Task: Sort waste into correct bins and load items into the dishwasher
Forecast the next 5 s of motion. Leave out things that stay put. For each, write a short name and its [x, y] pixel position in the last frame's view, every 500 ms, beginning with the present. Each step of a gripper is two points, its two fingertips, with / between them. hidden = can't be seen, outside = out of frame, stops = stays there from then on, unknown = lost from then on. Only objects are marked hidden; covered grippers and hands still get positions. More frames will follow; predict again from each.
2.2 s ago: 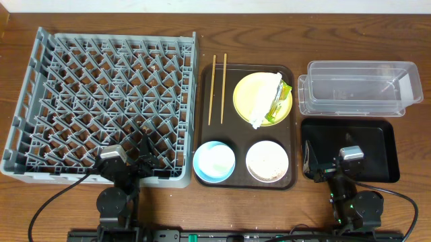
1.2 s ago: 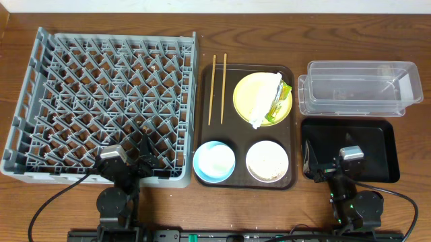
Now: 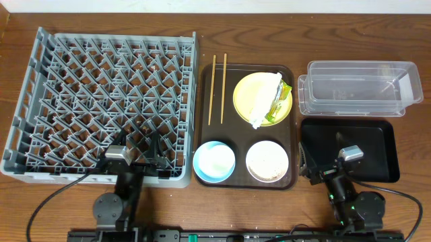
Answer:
green and yellow snack wrapper: [279, 101] [279, 101] [279, 101] [279, 101] [279, 102] [282, 98] [310, 90] [346, 89] stops
white paper napkin: [265, 100] [265, 100] [265, 100] [265, 100] [265, 100] [265, 100] [265, 100] [265, 100] [265, 100] [264, 102] [283, 99]
robot's left gripper: [125, 131]/[155, 132] [127, 108]/[159, 106] [132, 99]/[164, 94] stops
robot's right gripper: [300, 143]/[335, 134] [298, 123]/[331, 115] [287, 78]/[317, 77] [262, 99]/[273, 100] [271, 107]/[283, 110] [281, 108]/[281, 108] [317, 81]/[317, 81] [341, 77]/[355, 92] [262, 88]/[288, 92] [260, 99]/[272, 102] [276, 89]/[276, 89]

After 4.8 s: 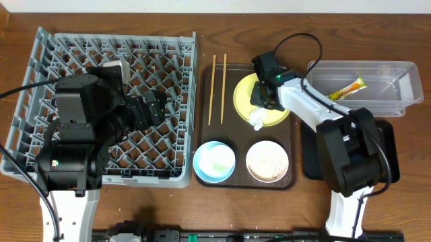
white paper napkin: [263, 104] [312, 91] [341, 98] stops
white cup: [218, 160] [218, 160] [218, 160] [218, 160] [218, 160] [224, 143] [235, 115] [235, 109] [226, 117] [191, 121] [155, 125]
robot's left gripper: [133, 99]/[164, 94] [133, 99]/[164, 94] [133, 99]/[164, 94] [133, 99]/[164, 94] [133, 100]/[165, 95] [139, 108]/[169, 103] [152, 100]/[179, 97] [196, 101]/[207, 101] [215, 112]/[220, 114] [218, 115]/[223, 118] [199, 114]/[211, 111]
robot's right gripper: [265, 100]/[265, 100] [328, 77]/[328, 77] [339, 74]/[355, 93] [293, 93]/[317, 98] [231, 146]/[246, 140] [230, 155]/[231, 154] [249, 120]/[249, 120] [238, 97]/[238, 97] [229, 104]/[229, 104] [226, 101]/[226, 101] [231, 100]/[243, 84]

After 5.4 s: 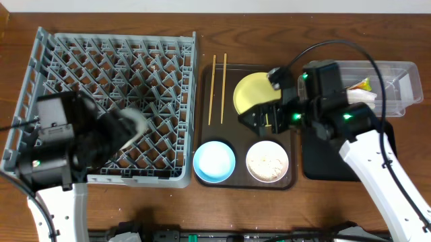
white cup: [127, 128] hidden [92, 159] [92, 159] hidden hidden hidden hidden [92, 159] stops
pale pink bowl: [267, 161] [267, 161] [267, 161] [267, 161] [267, 161] [268, 162] [268, 154] [288, 141] [323, 135] [331, 139] [335, 138]
rice and food scraps: [267, 163] [267, 163] [267, 163] [267, 163] [267, 163] [269, 164] [269, 156] [289, 142] [319, 132] hidden [333, 164]
robot's left gripper: [110, 144]/[128, 125] [67, 164]/[81, 140] [72, 164]/[89, 136] [90, 144]/[112, 118] [126, 132]/[158, 122] [126, 132]/[158, 122] [126, 133]/[159, 123] [128, 132]/[160, 122] stops
robot's right gripper: [239, 120]/[264, 112] [239, 128]/[267, 117] [240, 130]/[268, 119] [241, 129]/[265, 122] [243, 153]/[258, 151] [245, 159]/[251, 159] [255, 155]/[255, 155] [267, 130]/[267, 130] [310, 131]/[310, 131] [333, 136]/[333, 136] [333, 135]/[333, 135]

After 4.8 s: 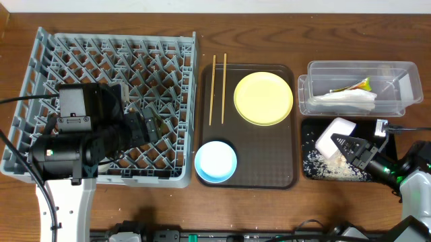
pale pink bowl: [335, 138] [335, 138] [335, 138] [332, 143] [302, 153] [278, 156] stops
robot's left gripper: [129, 132]/[161, 122] [129, 132]/[161, 122] [132, 132]/[163, 122] [133, 130]/[164, 120] [132, 128]/[164, 119] [137, 125]/[168, 120] [168, 107]/[198, 111] [205, 82]/[224, 84] [218, 83]/[233, 85] [219, 83]/[230, 84] [221, 89]/[223, 89]
robot's right gripper: [333, 136]/[333, 136] [333, 135]/[333, 135] [333, 136]/[333, 136] [334, 137]/[334, 137] [288, 148]/[288, 148] [257, 166]/[257, 165] [253, 131]/[273, 126] [283, 111]/[308, 117] stops

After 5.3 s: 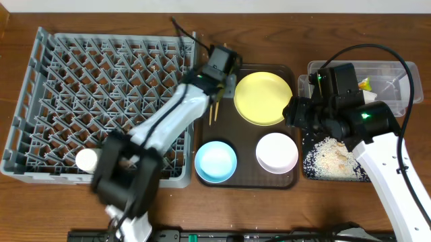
wooden chopstick: [220, 82] [191, 96] [182, 109] [184, 116] stops
wooden chopstick: [212, 90] [212, 90] [212, 90] [212, 90] [212, 90] [212, 90] [212, 90] [215, 91] [197, 97] [184, 108] [182, 114]
robot's left gripper: [219, 80]/[221, 80] [177, 89]/[179, 89] [179, 101]/[182, 101] [177, 104]/[182, 104] [202, 80]/[211, 80] [207, 81]/[220, 83] [209, 85]/[220, 86] [215, 88]/[216, 88] [206, 82]/[207, 82] [182, 104]/[184, 104] [178, 106]/[182, 106]

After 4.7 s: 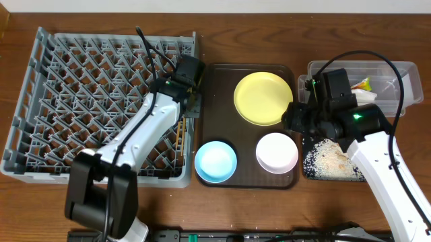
robot's left gripper: [180, 106]/[182, 106] [178, 106]/[182, 106] [170, 100]/[187, 101] [134, 114]/[171, 116] [129, 124]/[170, 126] [125, 125]/[166, 126] [97, 126]/[137, 119] [98, 125]/[138, 118] [99, 125]/[138, 118] [116, 121]/[152, 119] [135, 122]/[169, 117]
robot's right gripper: [283, 118]/[302, 123] [283, 118]/[302, 123] [282, 118]/[303, 123] [276, 118]/[309, 122] [276, 118]/[309, 122] [276, 118]/[309, 122] [276, 118]/[309, 122] [276, 118]/[309, 122] [276, 118]/[309, 122] [275, 113]/[307, 117] [273, 120]/[294, 122]

